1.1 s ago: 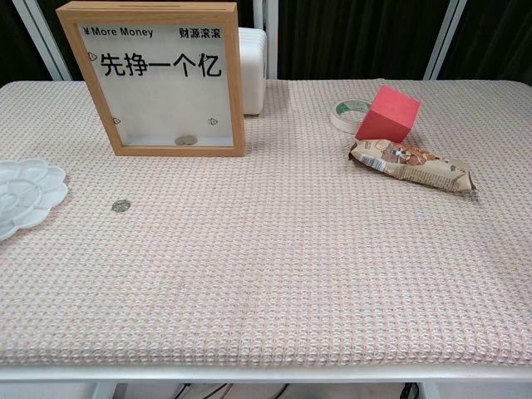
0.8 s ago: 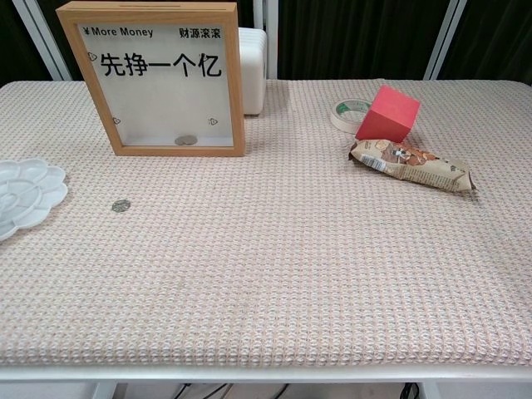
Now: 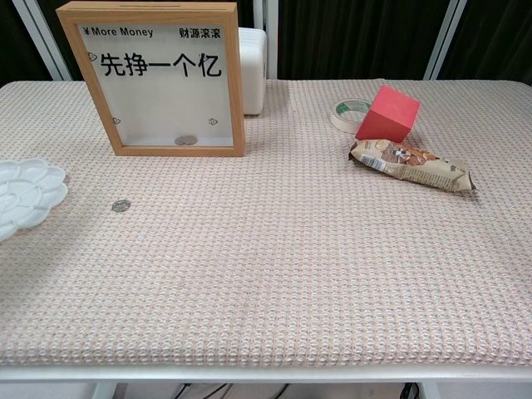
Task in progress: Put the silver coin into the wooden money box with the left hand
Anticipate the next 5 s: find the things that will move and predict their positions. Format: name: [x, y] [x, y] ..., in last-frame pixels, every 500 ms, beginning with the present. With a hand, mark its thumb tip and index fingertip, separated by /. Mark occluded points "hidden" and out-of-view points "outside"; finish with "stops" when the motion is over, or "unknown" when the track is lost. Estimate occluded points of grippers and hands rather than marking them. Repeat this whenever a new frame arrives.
silver coin: [121, 205] [121, 205] [121, 205] [121, 205] [121, 205] [118, 202] [118, 204] [117, 202] [116, 199] [117, 200] [87, 188]
five-fingered robot hand: outside [76, 240]/[125, 135] [103, 238]/[136, 176] [110, 222]/[127, 193] [109, 223]/[124, 202] [109, 219]/[119, 201] [116, 214]/[121, 199] [119, 204]/[119, 196] [118, 198]/[116, 193] [118, 199]/[115, 195] [87, 190]/[82, 185]

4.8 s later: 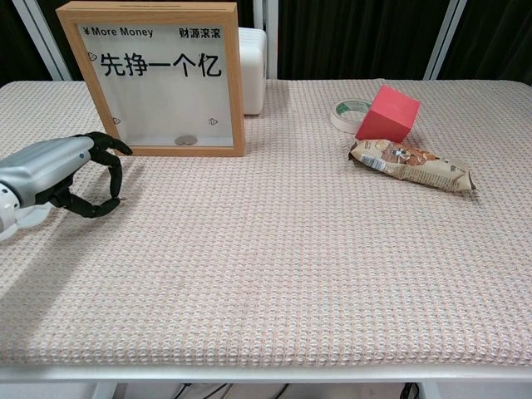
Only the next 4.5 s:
silver coin: [117, 199] [42, 172] hidden hidden hidden hidden [136, 0] [138, 1] [167, 130] [173, 137]
five-fingered robot hand: [119, 200]/[115, 196] [40, 174]/[34, 169] outside outside outside outside outside outside outside outside

